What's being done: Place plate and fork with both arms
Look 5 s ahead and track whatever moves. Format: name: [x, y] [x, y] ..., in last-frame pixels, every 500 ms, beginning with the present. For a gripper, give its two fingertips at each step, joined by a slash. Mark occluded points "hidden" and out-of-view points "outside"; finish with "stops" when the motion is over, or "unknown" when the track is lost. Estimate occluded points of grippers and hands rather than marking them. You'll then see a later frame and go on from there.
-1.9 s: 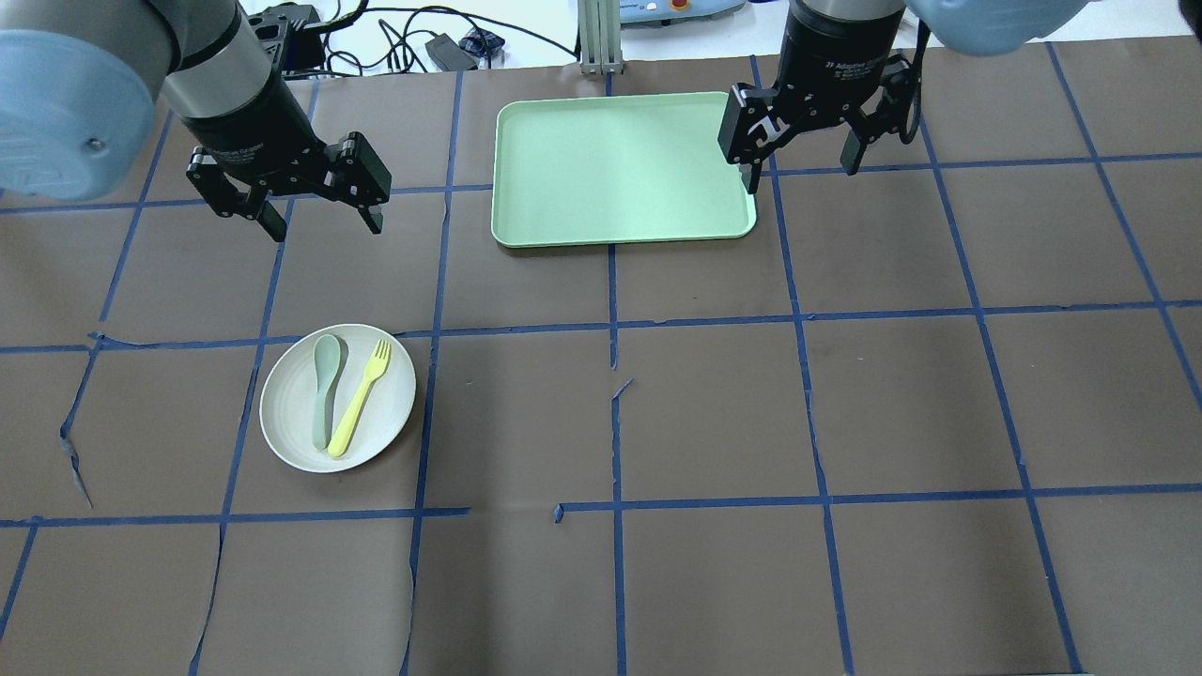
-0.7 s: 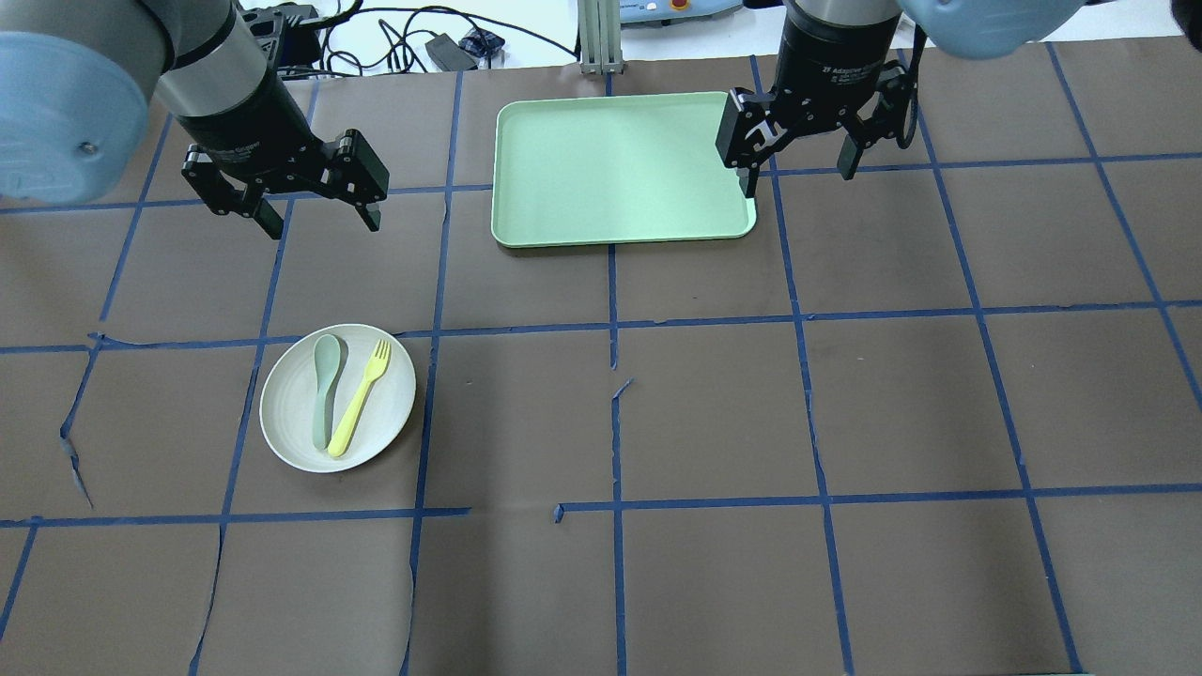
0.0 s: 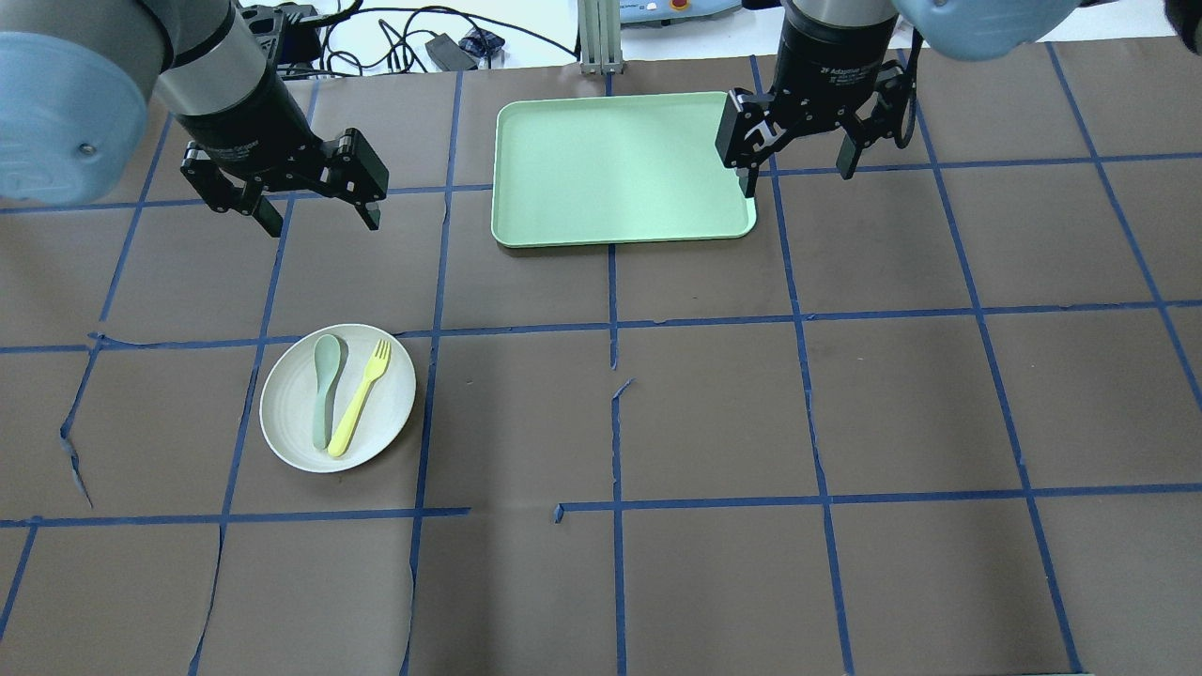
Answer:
robot's left gripper: [284, 230]/[373, 223] [284, 228]/[373, 221] [283, 228]/[372, 221] [268, 231]/[357, 223] [219, 237]/[309, 225] [179, 270]/[265, 256] [174, 318]/[250, 304] [189, 366]/[252, 357] [222, 399]/[280, 390] [237, 408]/[288, 400] [259, 412]/[281, 408]
robot's right gripper: [751, 189]/[839, 173] [749, 192]/[838, 176] [749, 198]/[837, 182] [746, 199]/[834, 184] [749, 214]/[835, 198] [748, 220]/[834, 205] [748, 221]/[834, 205] [748, 226]/[833, 211] [745, 235]/[830, 220] stops

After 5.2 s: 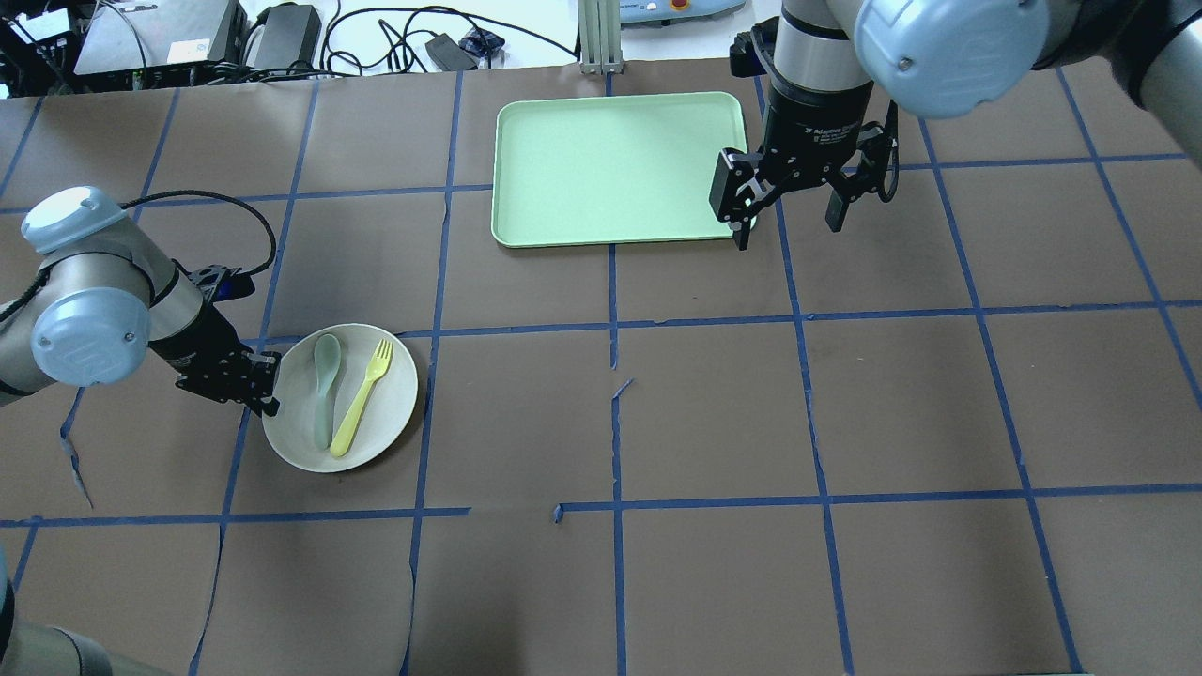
white round plate: [340, 396] [336, 391] [336, 368] [334, 348] [349, 305] [430, 255] [510, 205] [557, 179] [592, 165] [613, 160] [622, 164]
yellow plastic fork: [363, 398] [358, 391] [357, 370] [358, 352] [374, 309] [452, 257] [526, 205] [571, 180] [602, 166] [623, 161] [633, 164]
pale green spoon: [325, 387] [322, 378] [326, 356] [328, 337] [337, 296] [412, 249] [488, 202] [534, 178] [568, 164] [589, 160] [599, 164]
robot's left gripper: [267, 412]/[276, 411] [265, 401]/[268, 400] [265, 377]/[267, 376] [252, 358]/[255, 357] [271, 321]/[273, 320] [375, 270]/[378, 269] [449, 230]/[451, 229] [494, 196]/[496, 194] [532, 183]/[534, 181] [551, 191]/[554, 189] [559, 191]/[562, 189]

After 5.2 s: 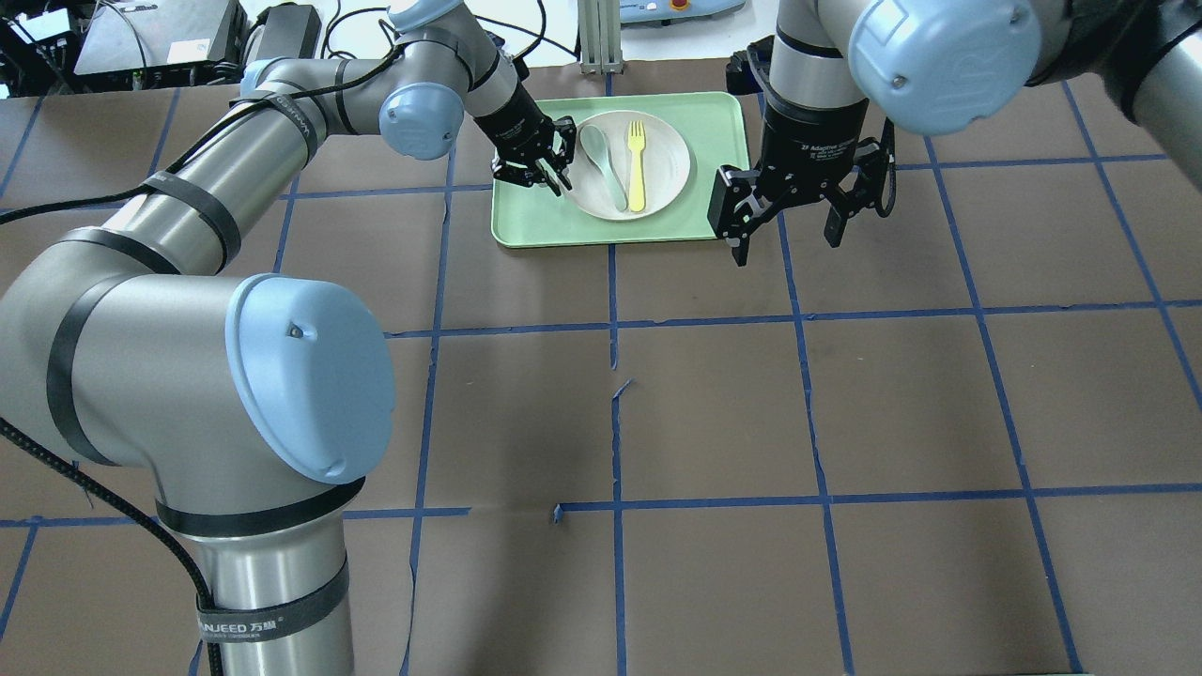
robot's left gripper: [560, 190]/[565, 188] [532, 189]/[576, 165] [430, 197]/[495, 180] [306, 205]/[385, 203] [249, 269]/[331, 269] [238, 298]/[319, 295] [234, 306]/[315, 303] [234, 314]/[316, 311] [237, 323]/[318, 319] [242, 329]/[322, 325] [242, 331]/[323, 327]
robot's right gripper: [743, 258]/[828, 241] [747, 239]/[832, 223] [729, 215]/[811, 202] [695, 207]/[772, 195] [662, 188]/[732, 176] [648, 181]/[711, 170] [641, 157]/[681, 155] [631, 149]/[664, 149] [628, 156]/[662, 157] [627, 164]/[662, 165] [628, 172]/[662, 173]

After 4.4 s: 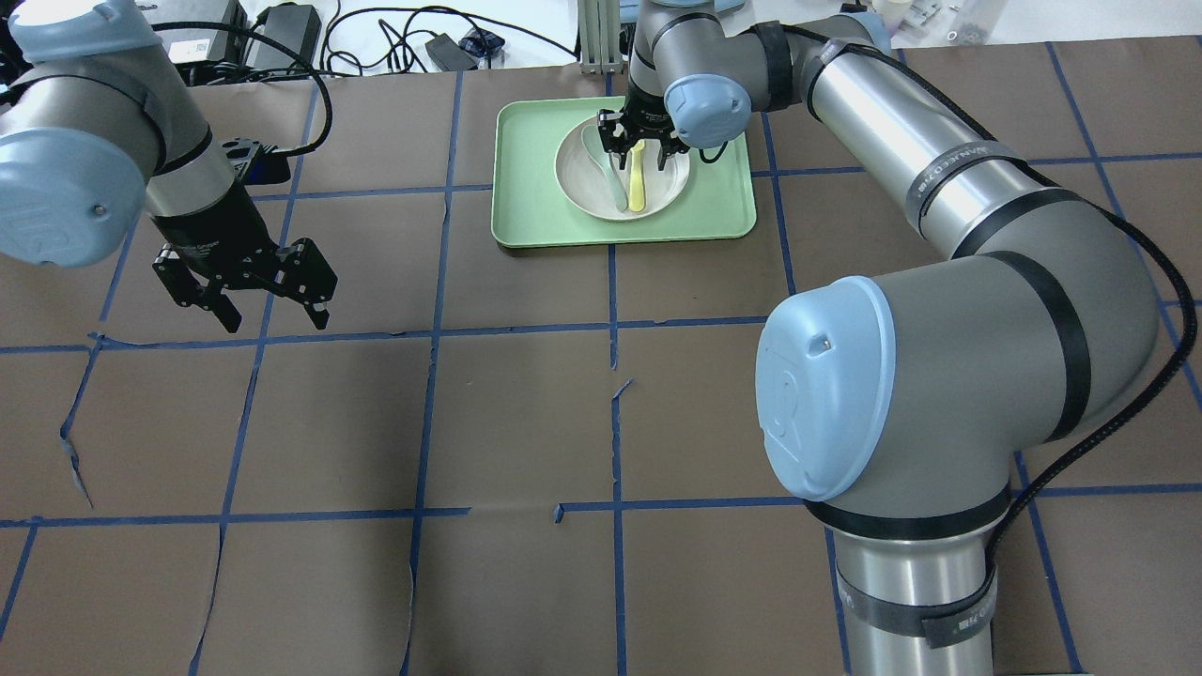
yellow plastic fork: [637, 165] [639, 165] [642, 165] [644, 165] [672, 155] [700, 144] [713, 146] [711, 158] [709, 165] stops
robot's left gripper: [240, 327]/[321, 324] [243, 331]/[323, 327] [239, 331]/[320, 328] [232, 330]/[313, 329] [223, 330]/[305, 329] [217, 326]/[299, 325] [215, 323]/[298, 321] [213, 326]/[297, 324] [214, 329]/[298, 327] [214, 325]/[298, 321] [212, 307]/[298, 302]
robot's right gripper: [627, 161]/[662, 162] [628, 170]/[662, 171] [630, 176]/[660, 177] [640, 176]/[652, 176] [635, 166]/[647, 166] [671, 147]/[684, 146] [723, 166]/[736, 164] [712, 172]/[724, 172] [696, 177]/[729, 177] [700, 166]/[760, 162] [740, 172]/[811, 161]

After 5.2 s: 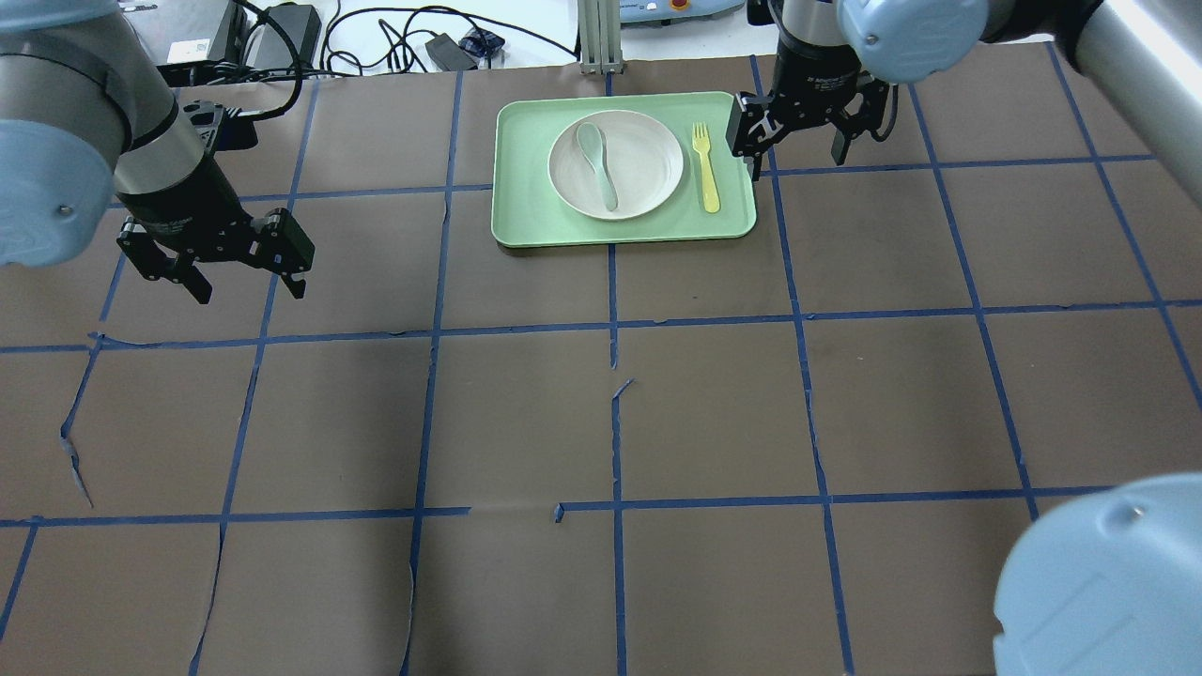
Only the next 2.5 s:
robot's left gripper: [212, 298]/[298, 292] [193, 240]/[284, 234] [205, 229]/[295, 221] [248, 242]/[337, 237] stops
robot's right gripper: [757, 174]/[834, 160] [781, 181]/[870, 165] [785, 199]/[880, 183] [778, 215]/[874, 200] [782, 213]/[877, 198] [780, 202]/[875, 188]

